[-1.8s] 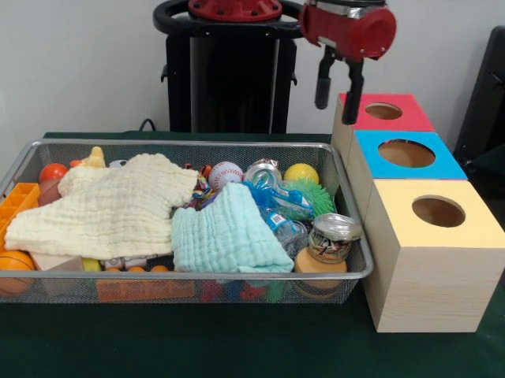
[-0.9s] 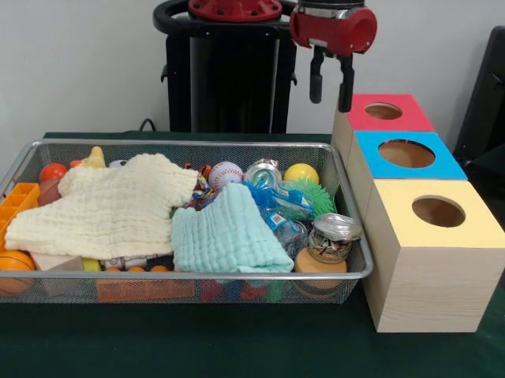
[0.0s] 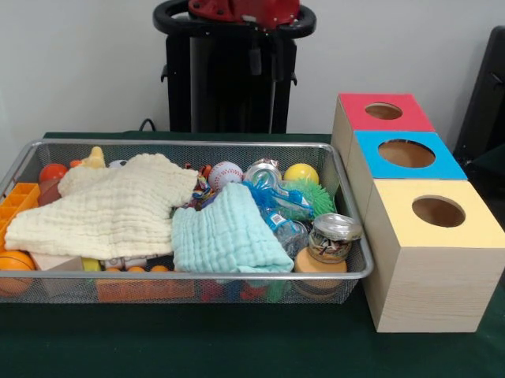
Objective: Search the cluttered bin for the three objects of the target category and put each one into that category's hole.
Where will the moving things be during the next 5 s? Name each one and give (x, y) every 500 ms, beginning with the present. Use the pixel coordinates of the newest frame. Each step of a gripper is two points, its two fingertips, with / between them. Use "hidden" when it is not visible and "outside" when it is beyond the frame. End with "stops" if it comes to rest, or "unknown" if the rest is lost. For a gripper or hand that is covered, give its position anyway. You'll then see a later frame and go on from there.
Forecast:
gripper: (258, 85)/(239, 80) (298, 126)/(274, 124) (287, 139)/(265, 139) (233, 145)/(215, 141) (225, 146)/(208, 141) (228, 175)/(209, 170) (226, 190)/(206, 184) (222, 181)/(202, 176) (261, 171)/(238, 170) (296, 167)/(272, 168) (254, 139)/(231, 135)

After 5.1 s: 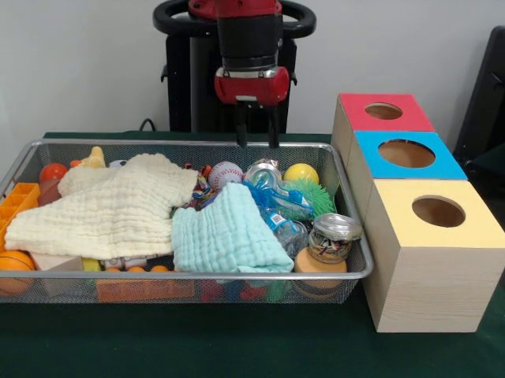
gripper: (268, 148)/(245, 146) (218, 121)/(196, 114) (190, 138)/(170, 130) (193, 172)/(174, 163) (206, 181)/(186, 172) (222, 183)/(200, 175) (235, 186)/(213, 179) (234, 187)/(212, 180) (232, 187)/(210, 180) (216, 183)/(195, 176) (195, 170)/(175, 163)

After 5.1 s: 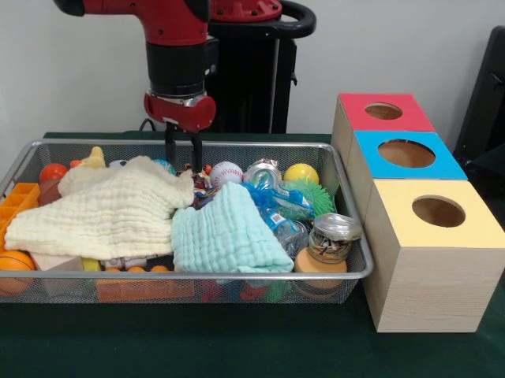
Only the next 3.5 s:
gripper: (191, 169)/(171, 162) (220, 173)/(198, 168) (233, 175)/(210, 170) (229, 176)/(207, 171) (213, 176)/(193, 171) (207, 176)/(187, 171) (204, 174)/(203, 174) (204, 174)/(204, 174)

